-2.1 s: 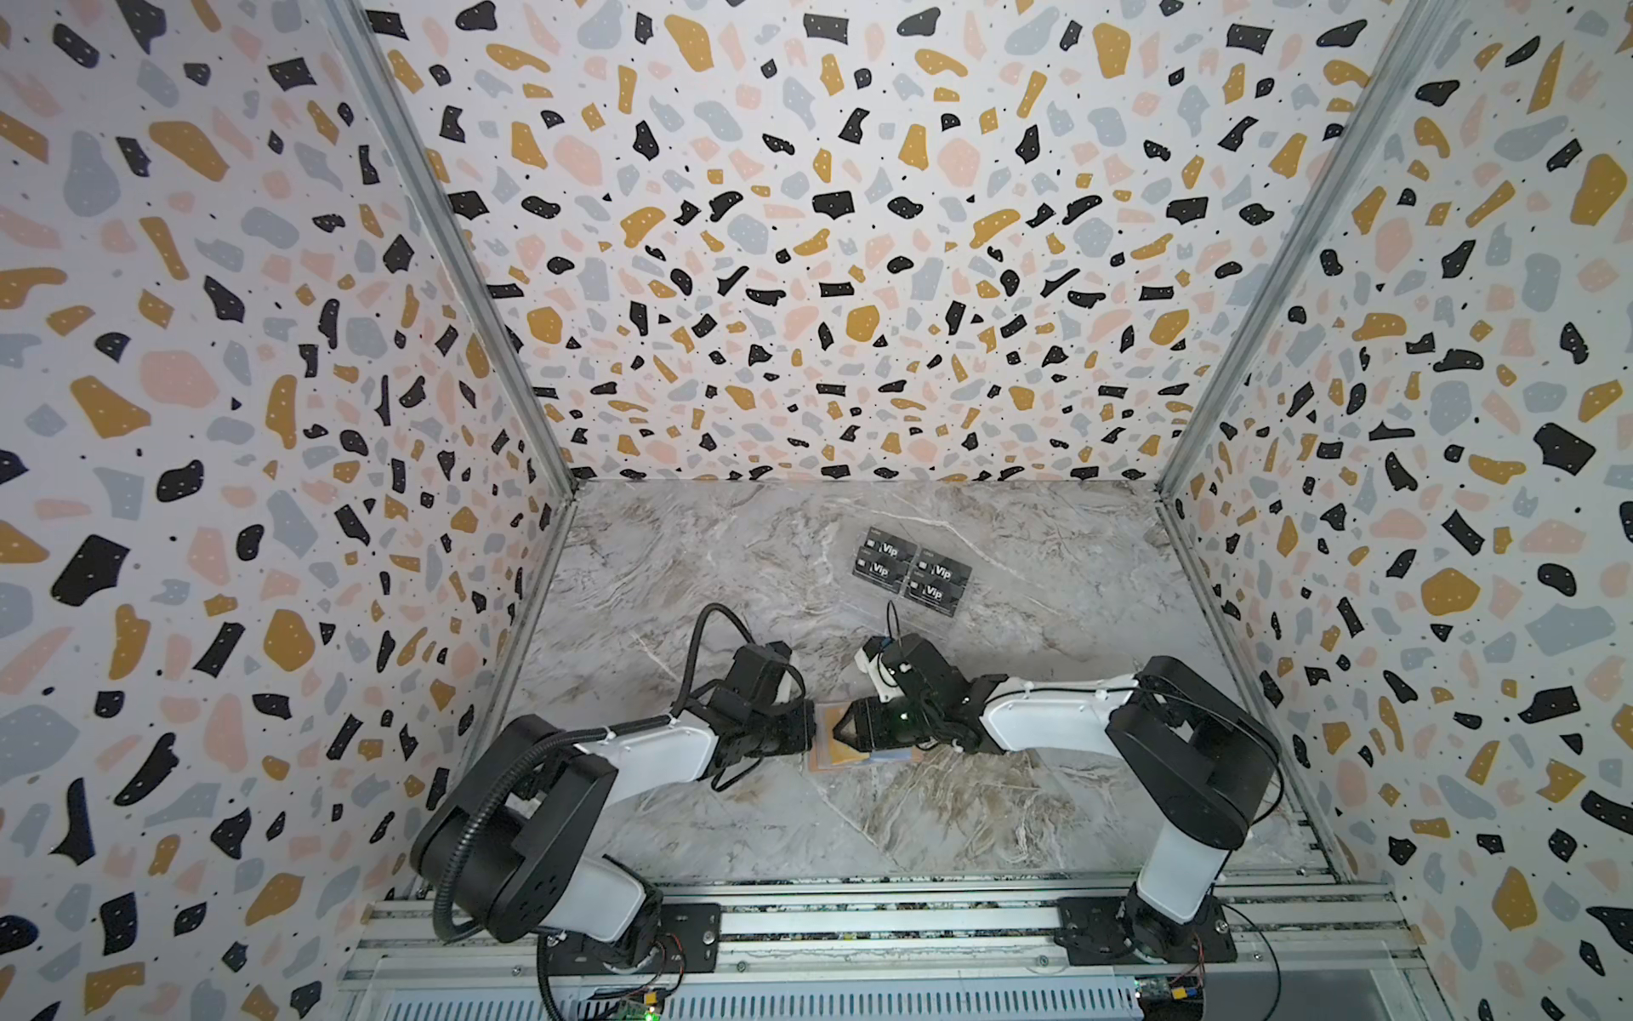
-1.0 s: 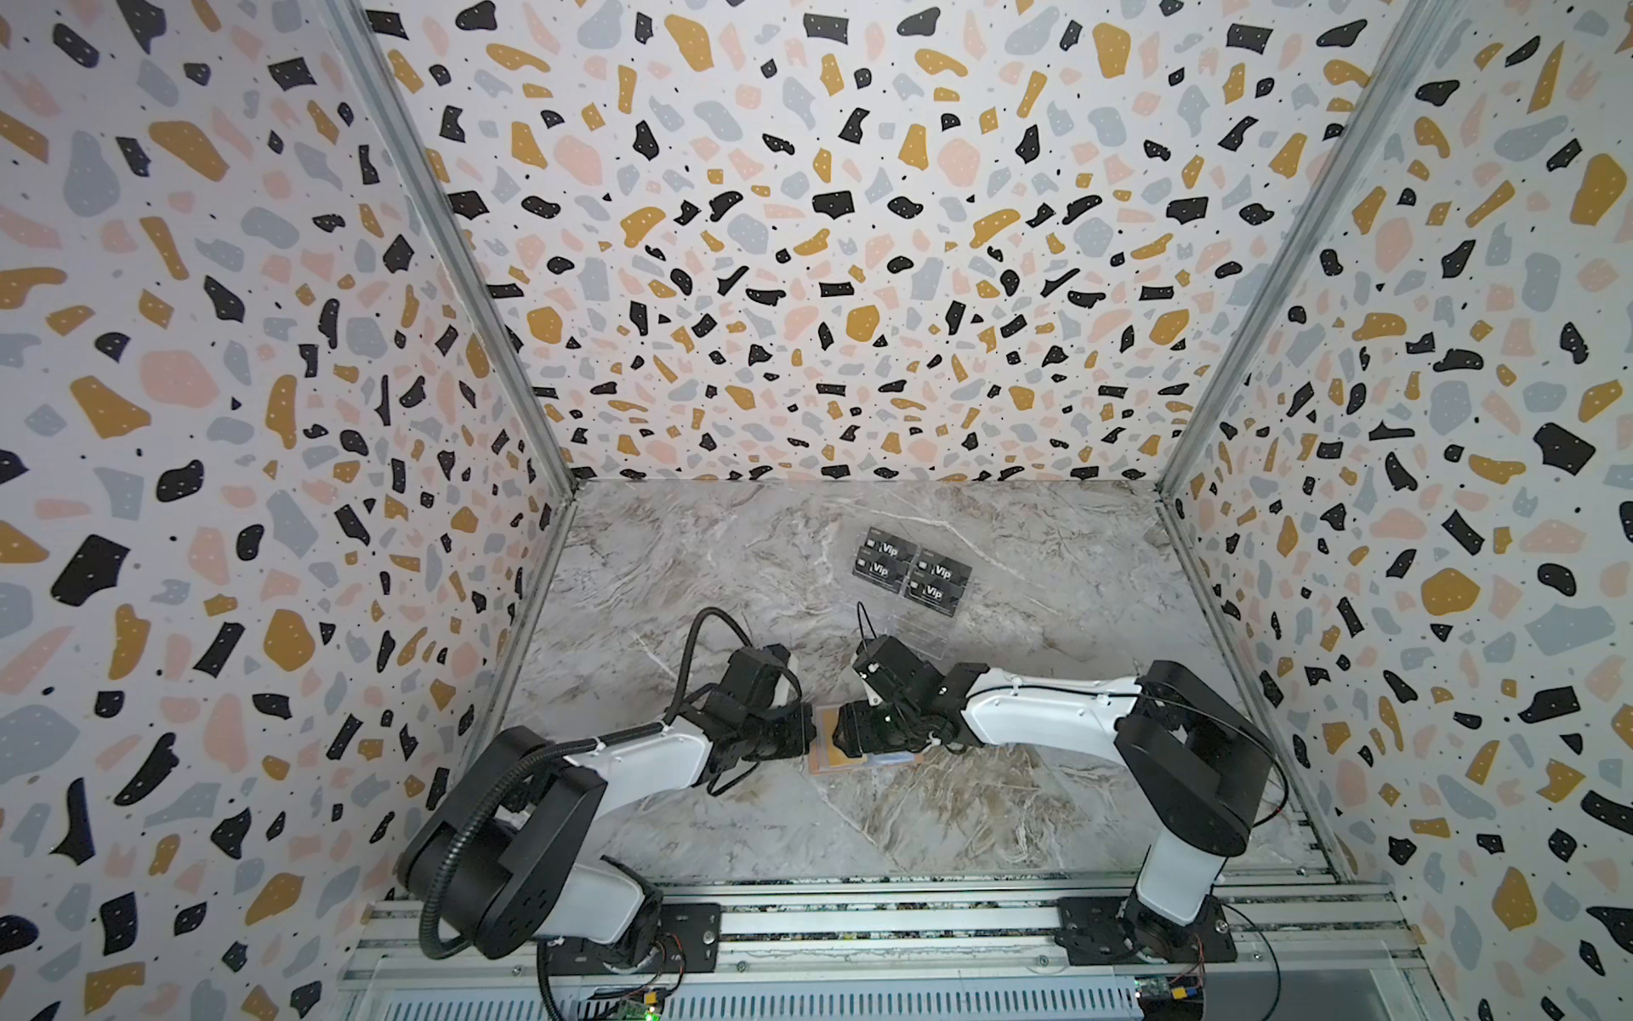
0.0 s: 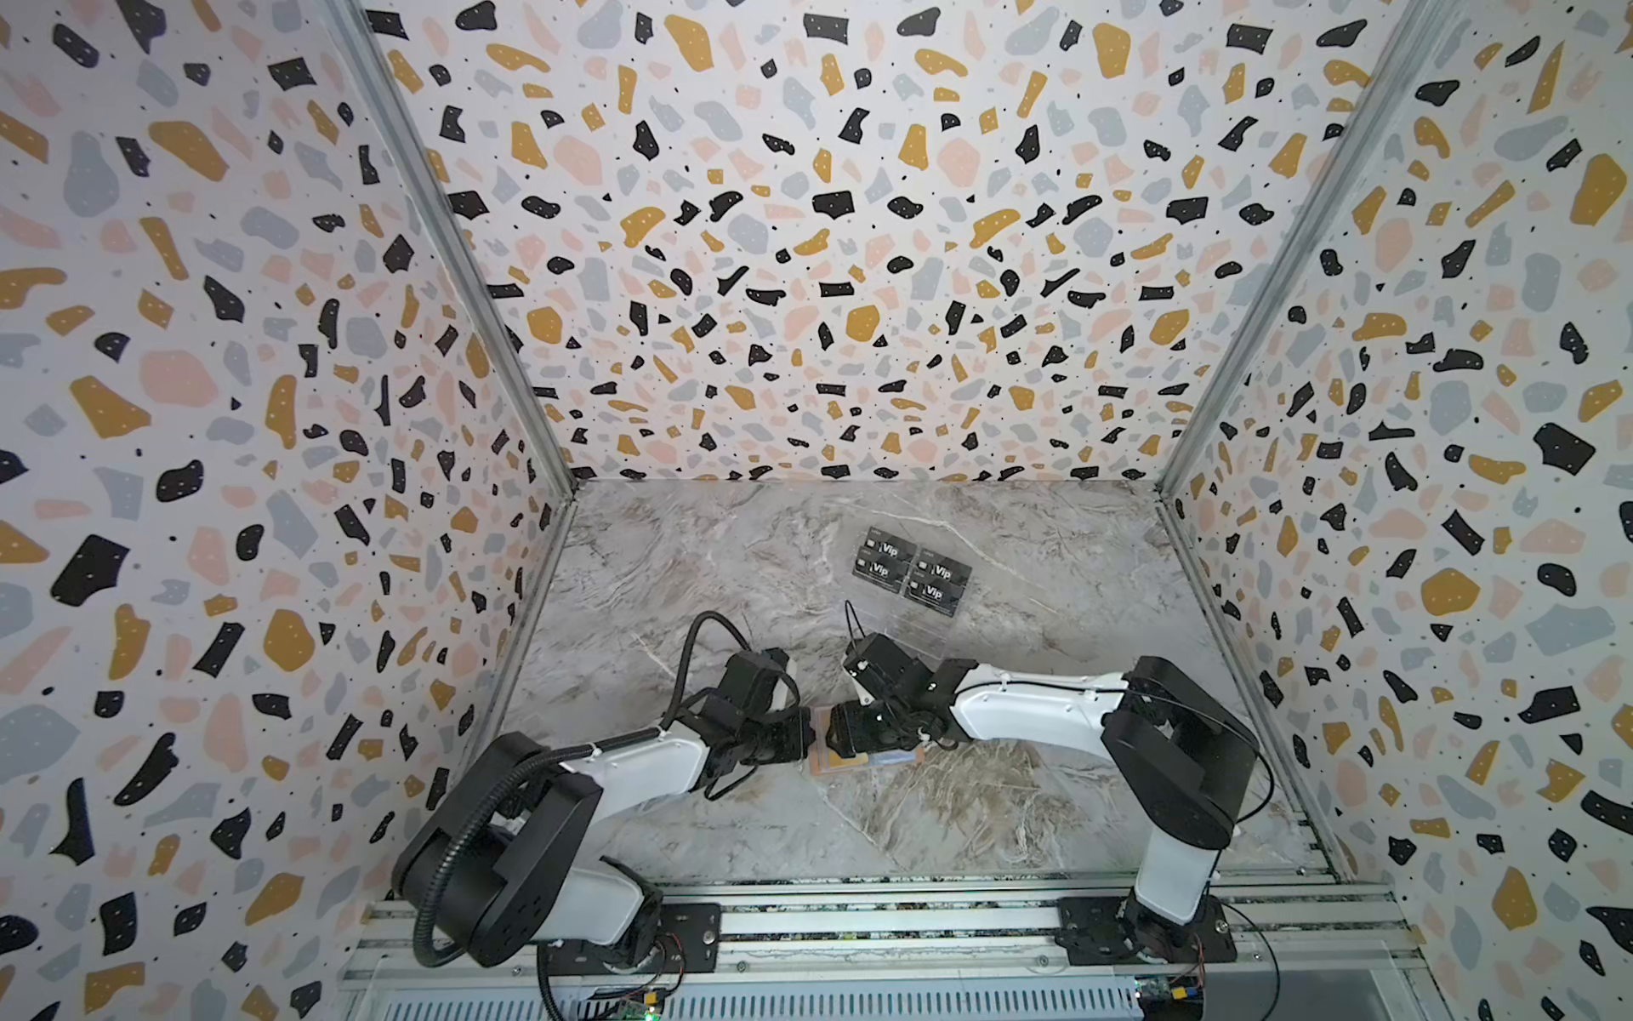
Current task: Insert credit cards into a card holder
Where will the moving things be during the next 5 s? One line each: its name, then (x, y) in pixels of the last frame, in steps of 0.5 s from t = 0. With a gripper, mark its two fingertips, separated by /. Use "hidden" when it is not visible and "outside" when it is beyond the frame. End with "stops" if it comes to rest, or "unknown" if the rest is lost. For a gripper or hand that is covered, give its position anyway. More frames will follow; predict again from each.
tan leather card holder: (860, 740) (860, 740) (860, 740) (860, 739) (861, 736) (867, 735) (872, 734) (873, 735) (888, 739) hidden (903, 733)
robot's left gripper: (813, 737)/(814, 737) (812, 740)/(813, 740) (803, 732)/(815, 731) (793, 744)/(822, 738) (806, 744)/(830, 733) (823, 732)/(842, 722) (827, 725)/(832, 723) (812, 725)/(819, 724) (837, 735)/(864, 739) (880, 737)/(920, 742) (890, 750)/(922, 753)
robot's right gripper: (828, 742)/(863, 736) (820, 747)/(855, 741) (833, 734)/(863, 729) (850, 733)/(859, 730) (854, 740)/(862, 737) (849, 740)/(857, 738) (850, 743)/(859, 741) (881, 717)/(891, 716) (906, 742)/(916, 741) (909, 744)/(918, 744) (936, 728)/(950, 728)

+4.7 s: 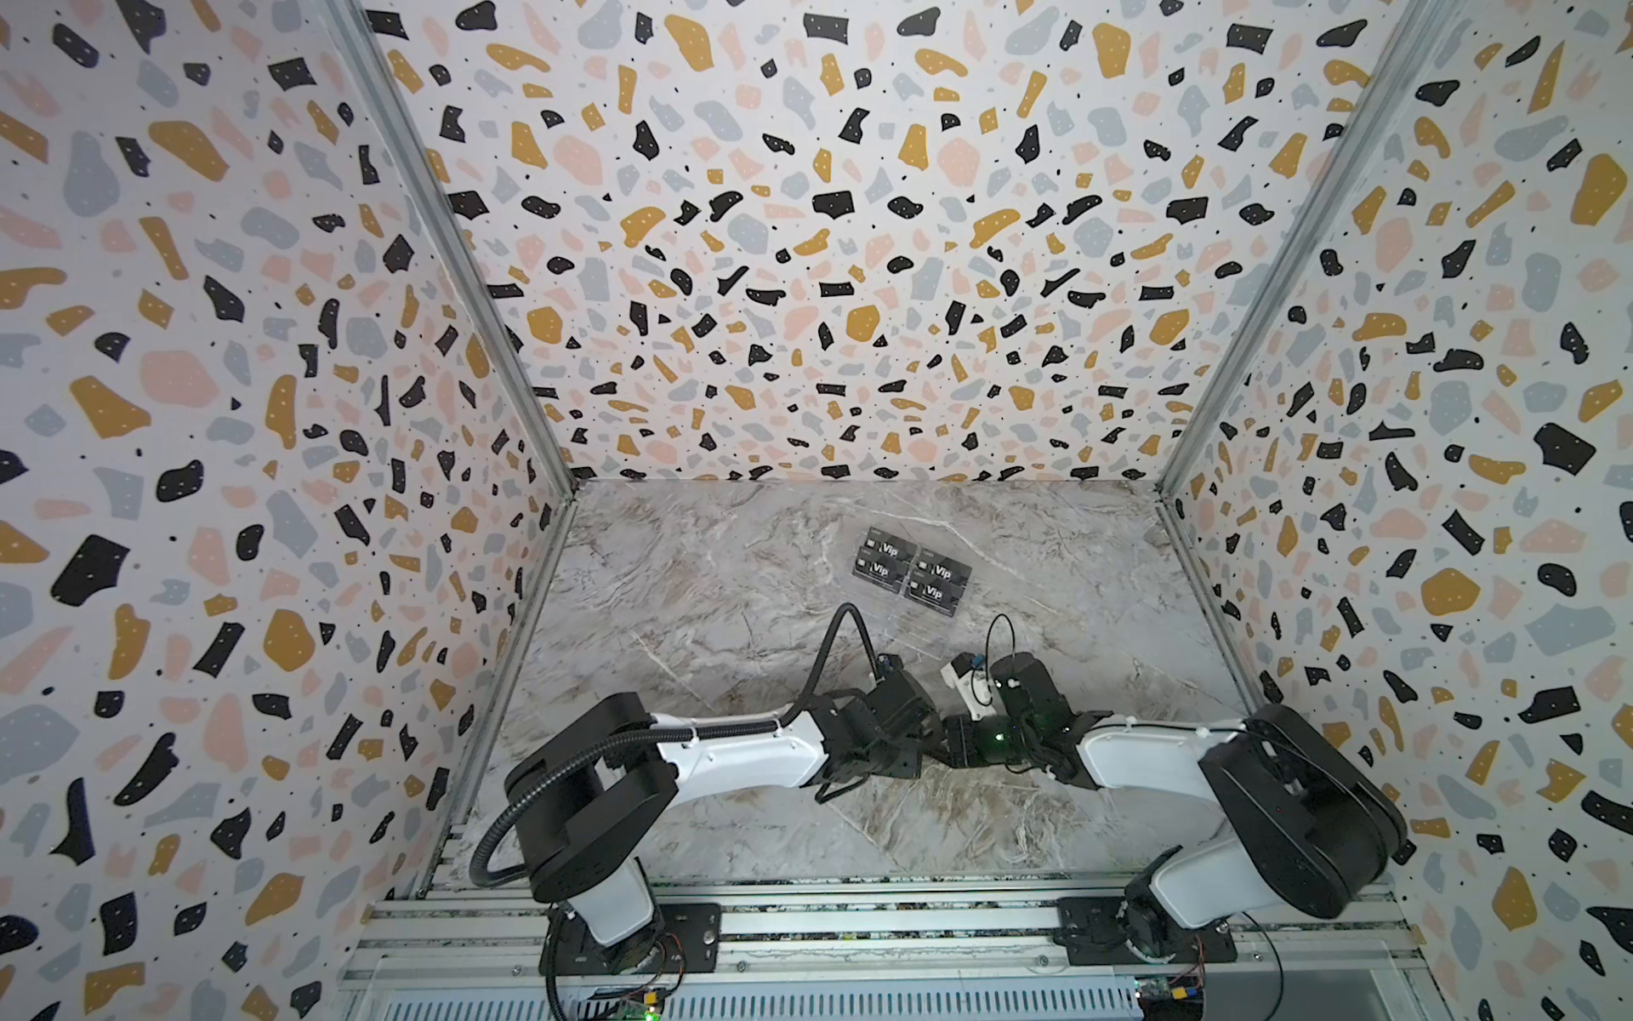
robot's left gripper: (884, 746)/(920, 750) (883, 745)/(916, 745) (862, 725)/(874, 725) (861, 747)/(879, 749) stops
robot's right gripper: (919, 745)/(930, 745) (938, 729)/(952, 729) (928, 717)/(941, 716) (927, 720)/(941, 720) (920, 731)/(934, 730) (941, 729)/(956, 729) (955, 730)/(967, 731) (958, 738)/(965, 738) (957, 739)/(964, 741) (957, 740)/(958, 740) (947, 736)/(947, 736)

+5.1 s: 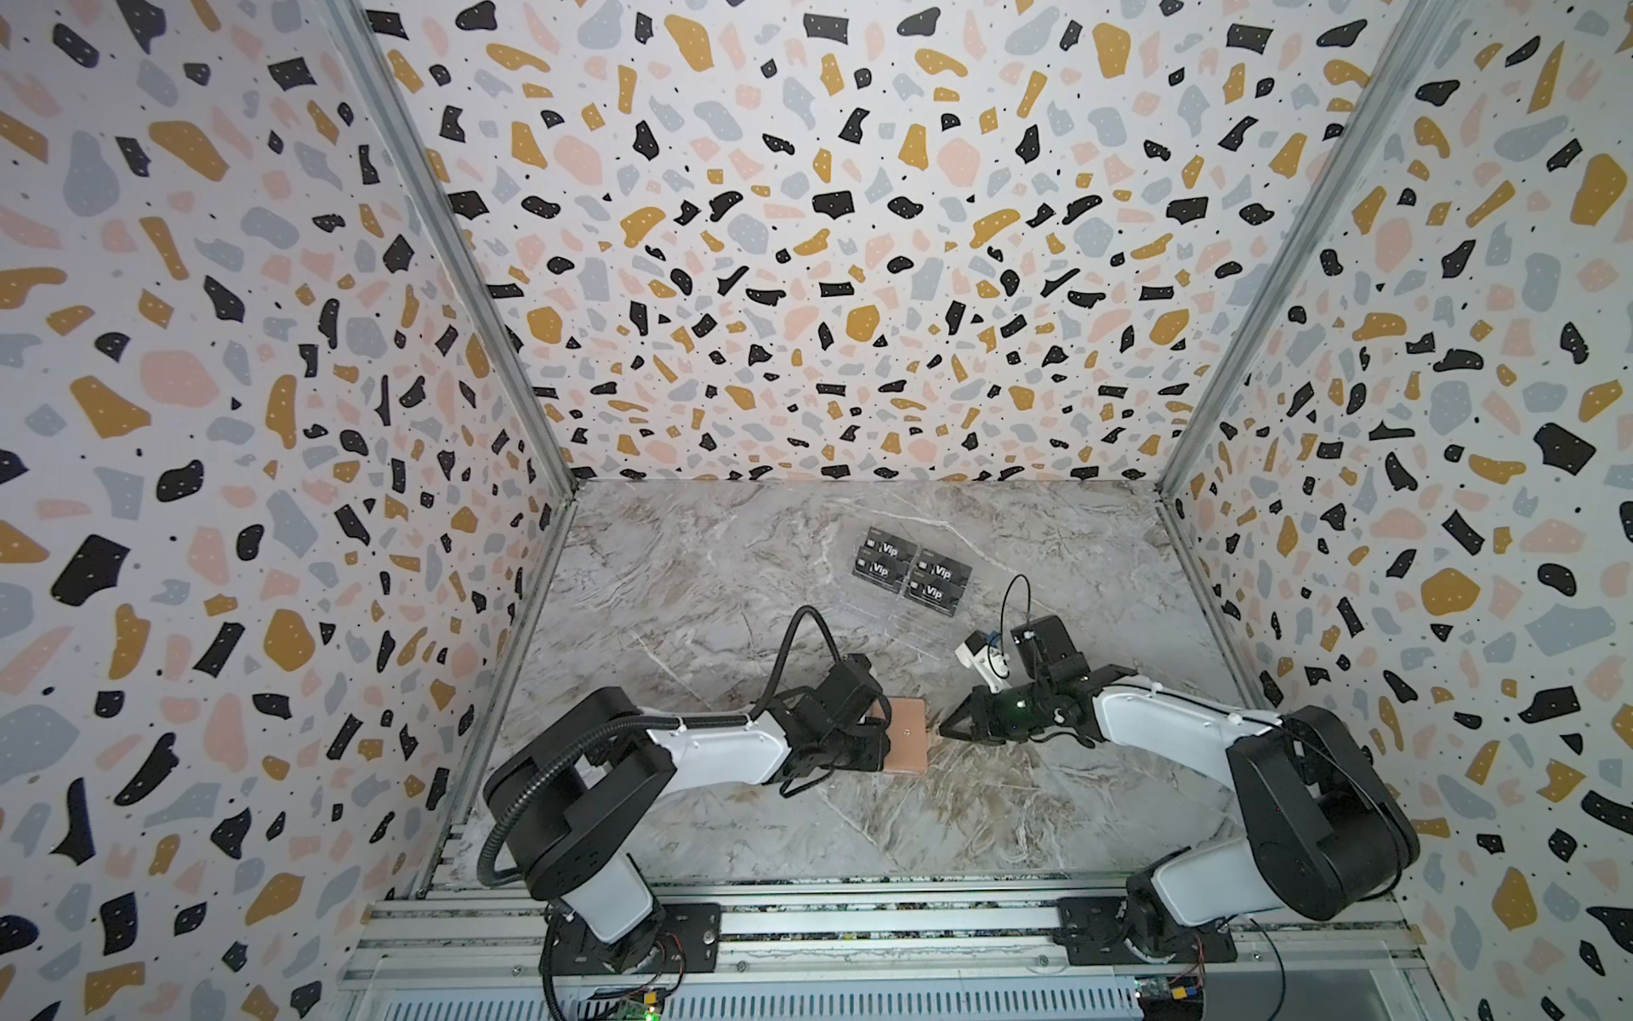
robot's right gripper: (942, 732)/(942, 732) (913, 727)/(913, 727) (908, 726)/(908, 726) (917, 717)/(917, 717) (906, 727)/(906, 727) stops

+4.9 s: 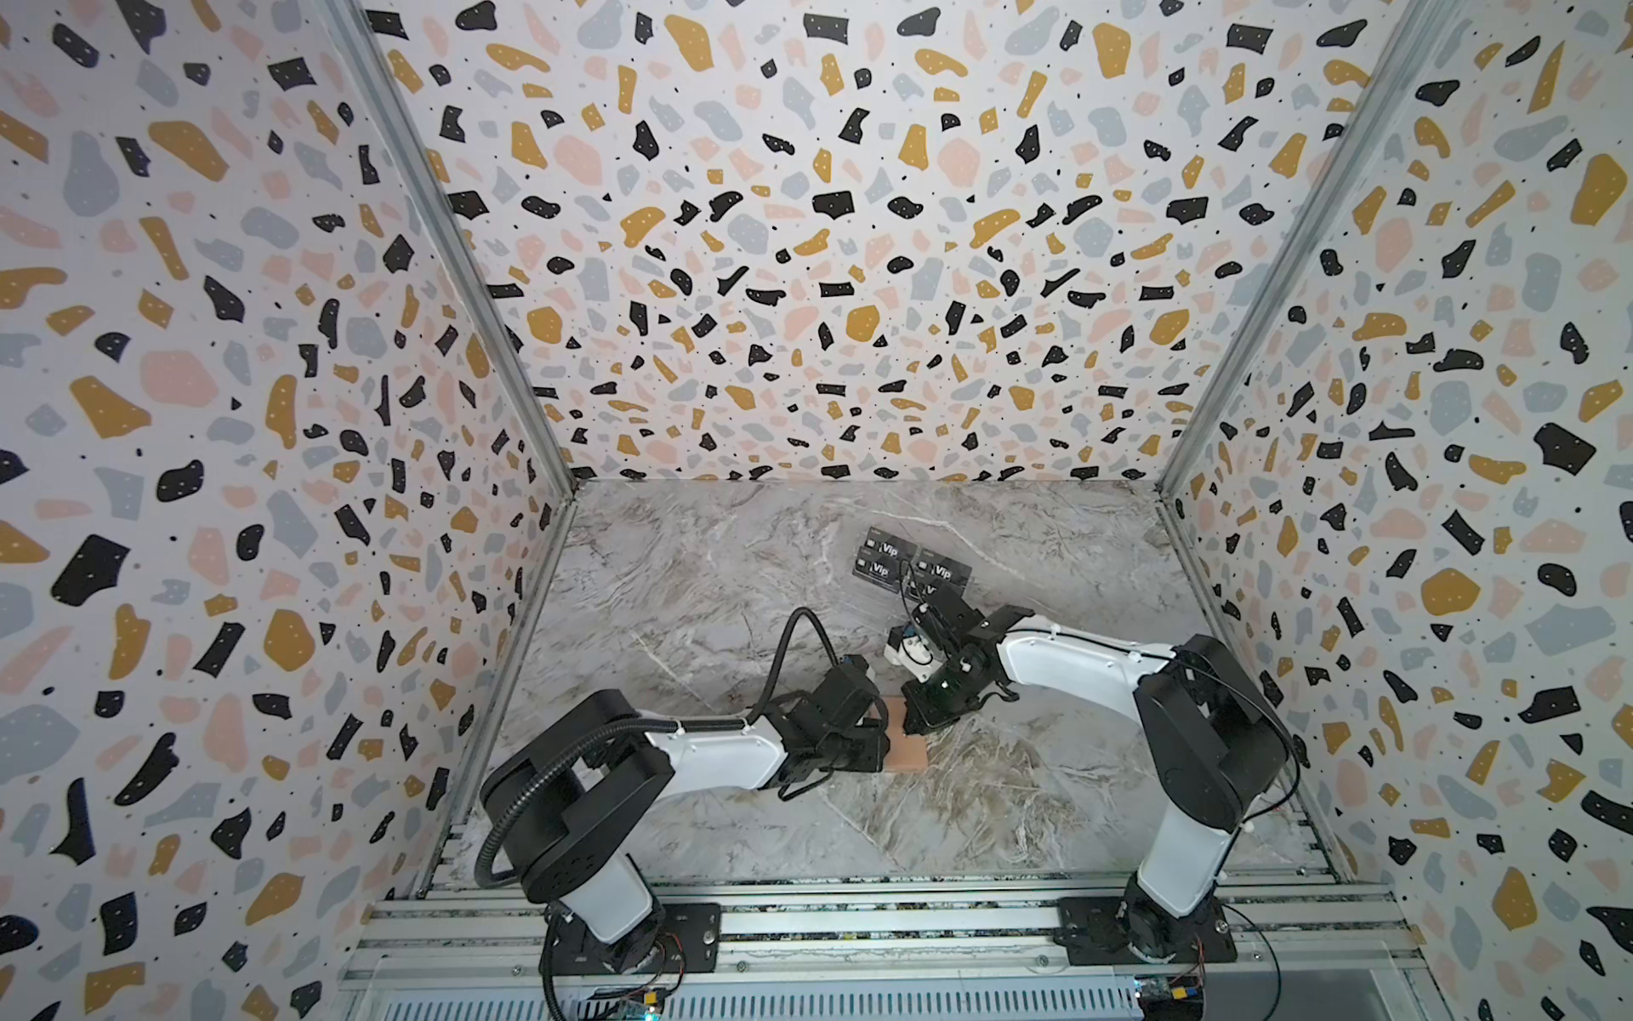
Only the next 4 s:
robot's left gripper: (871, 747)/(888, 748) (870, 747)/(887, 748) (870, 747)/(886, 748) (869, 748)/(885, 749) (853, 744)/(883, 746) (774, 655)/(839, 651) (631, 640)/(703, 626) (603, 673)/(671, 654) (599, 656)/(666, 637)
robot's right gripper: (905, 731)/(905, 731) (904, 732)/(904, 732) (903, 734)/(903, 734) (899, 738)/(899, 738) (880, 733)/(896, 726) (886, 625)/(941, 606) (1025, 618)/(1091, 606) (1066, 640)/(1130, 640) (1062, 635)/(1124, 636)

